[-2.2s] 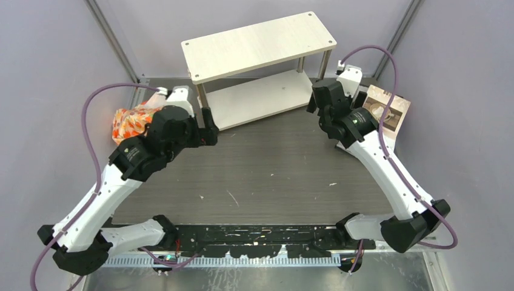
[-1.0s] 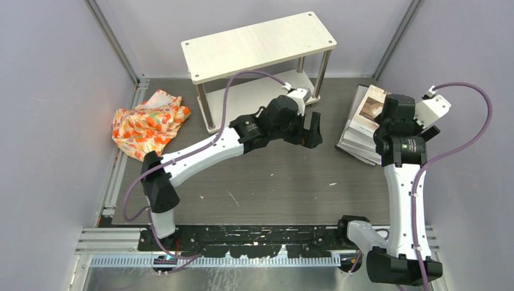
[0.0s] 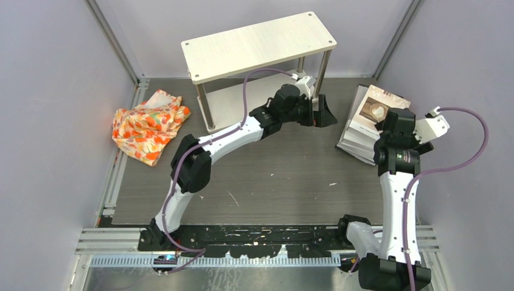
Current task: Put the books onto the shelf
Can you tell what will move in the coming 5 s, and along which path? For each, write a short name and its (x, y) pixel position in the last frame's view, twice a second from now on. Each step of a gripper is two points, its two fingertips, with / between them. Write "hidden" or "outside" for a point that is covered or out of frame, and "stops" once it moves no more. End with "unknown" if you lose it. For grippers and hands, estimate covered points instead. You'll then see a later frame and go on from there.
coffee-cup cover book: (380, 115) (380, 115) (380, 115) (380, 115) (380, 115) (378, 114) (375, 115) (366, 118) (357, 121) (351, 124) (348, 127)
robot's left gripper: (320, 119)/(337, 121) (325, 115)/(342, 117) (325, 118)/(342, 119) (326, 117)/(342, 118) (322, 124)/(338, 125) (319, 126)/(335, 128) (317, 120)/(333, 120) (322, 119)/(335, 117) (332, 122)/(343, 120) (335, 132)/(345, 129) (333, 137)/(338, 135)
robot's right gripper: (391, 127)/(405, 148) (389, 138)/(399, 159) (392, 135)/(400, 156) (387, 132)/(393, 150) (386, 135)/(389, 148) (389, 140)/(389, 141) (387, 141)/(387, 142) (381, 143)/(381, 143) (376, 146)/(376, 146) (371, 147)/(371, 147) (370, 150)/(370, 151)

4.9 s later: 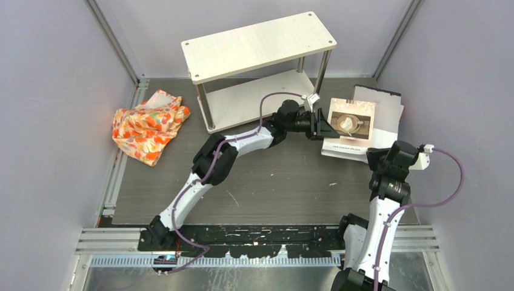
coffee-cup cover book: (349, 128) (346, 124) (329, 115) (311, 107) (296, 106) (280, 107) (265, 108) (263, 107) (264, 108) (268, 109) (269, 109)
robot's left gripper: (333, 138)/(339, 136) (330, 132)/(334, 130) (322, 129)/(326, 127) (297, 118)/(302, 114) (274, 119)/(279, 114) (257, 120)/(260, 114) (252, 119)/(254, 113) (250, 121)/(253, 115) (253, 118)/(254, 112) (257, 120)/(258, 114) (259, 119)/(260, 113)
robot's right gripper: (370, 149)/(370, 149) (369, 139)/(373, 151) (371, 132)/(376, 145) (366, 132)/(371, 147) (328, 122)/(336, 134) (309, 118)/(317, 130) (293, 117)/(301, 128) (291, 112)/(298, 124) (287, 112)/(292, 124) (284, 112)/(288, 124) (283, 114)/(285, 121)

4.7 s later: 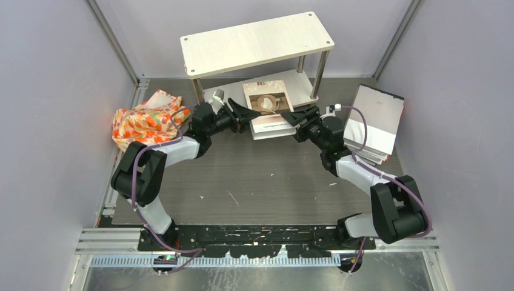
coffee-cup cover book: (269, 109) (269, 109) (267, 111) (264, 107) (254, 102) (240, 97) (233, 95) (226, 95) stops
robot's left gripper: (259, 120)/(260, 114) (258, 122)/(261, 112) (250, 129)/(257, 119) (241, 135)/(252, 125) (227, 135)/(239, 125) (208, 135)/(222, 126) (194, 138)/(210, 129) stops
robot's right gripper: (282, 114)/(286, 124) (283, 114)/(285, 121) (283, 116)/(285, 122) (282, 108)/(284, 115) (271, 104)/(274, 111) (255, 94)/(258, 100) (247, 95)/(250, 100) (238, 95)/(242, 101) (236, 99)/(241, 106) (236, 102)/(244, 110) (240, 103)/(251, 111)

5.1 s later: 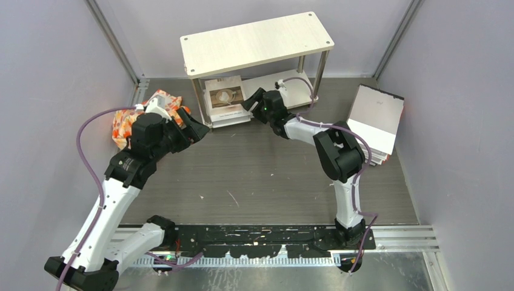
robot's left gripper: (190, 136)/(207, 127) (201, 134)/(218, 126) (255, 133)/(274, 131) (300, 124)/(317, 123) (320, 129)/(334, 126) (327, 121)/(339, 117) (330, 121)/(341, 116) (334, 119)/(344, 114) (337, 123)/(347, 119) (337, 123)/(347, 119) (333, 129)/(344, 125)
robot's right gripper: (242, 104)/(253, 112) (258, 104)/(273, 111) (311, 108)/(328, 118) (373, 127)/(386, 144) (387, 138)/(399, 158) (385, 140)/(396, 159) (388, 141)/(397, 160) (384, 142)/(391, 160) (386, 141)/(390, 158) (388, 145)/(389, 151) (388, 146)/(388, 146)

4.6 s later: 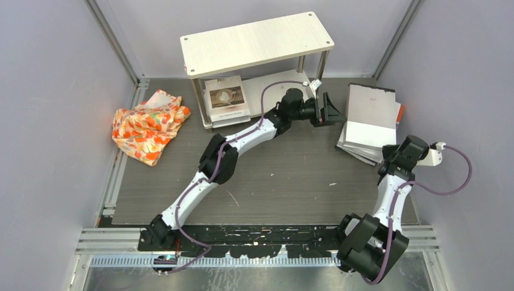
grey and white book: (371, 117) (368, 118) (363, 119) (357, 120) (354, 120) (351, 121) (349, 121) (348, 120) (339, 119) (327, 112) (315, 108)
robot's left gripper: (336, 124)/(347, 120) (331, 131)/(342, 126) (328, 131)/(338, 126) (330, 125)/(338, 119) (332, 125)/(340, 118) (333, 131)/(342, 124) (335, 131)/(341, 125) (335, 132)/(338, 128) (327, 133)/(330, 129) (313, 124)/(316, 119) (300, 123)/(303, 118)
robot's right gripper: (388, 147)/(389, 148) (387, 146)/(387, 146) (382, 147)/(382, 147) (375, 145)/(375, 145) (371, 146)/(371, 146) (369, 146)/(369, 146) (366, 149)/(366, 149) (363, 150)/(364, 153) (365, 142)/(366, 153) stops

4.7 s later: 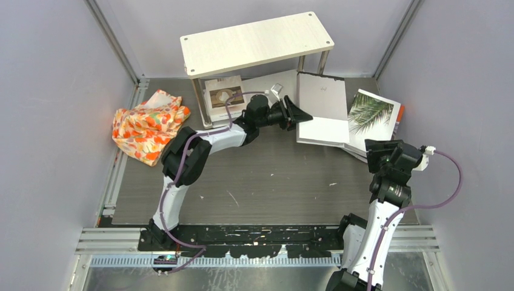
grey and white book: (322, 109) (310, 107) (298, 105) (288, 101) (285, 90) (285, 86) stops
robot's left gripper: (308, 122)/(311, 117) (293, 125)/(297, 120) (283, 120)/(286, 115) (274, 116)/(277, 111) (273, 99)/(276, 94) (275, 97)/(278, 91) (276, 99)/(280, 90) (276, 100)/(282, 88) (274, 104)/(282, 92) (274, 102)/(281, 90) (275, 98)/(282, 87)
robot's right gripper: (367, 141)/(369, 152) (367, 143)/(368, 155) (367, 143)/(368, 154) (367, 139)/(369, 151) (372, 128)/(374, 140) (374, 123)/(376, 134) (372, 119)/(374, 130) (371, 117)/(374, 128) (329, 104)/(333, 110) (298, 116)/(298, 116) (290, 114)/(290, 114)

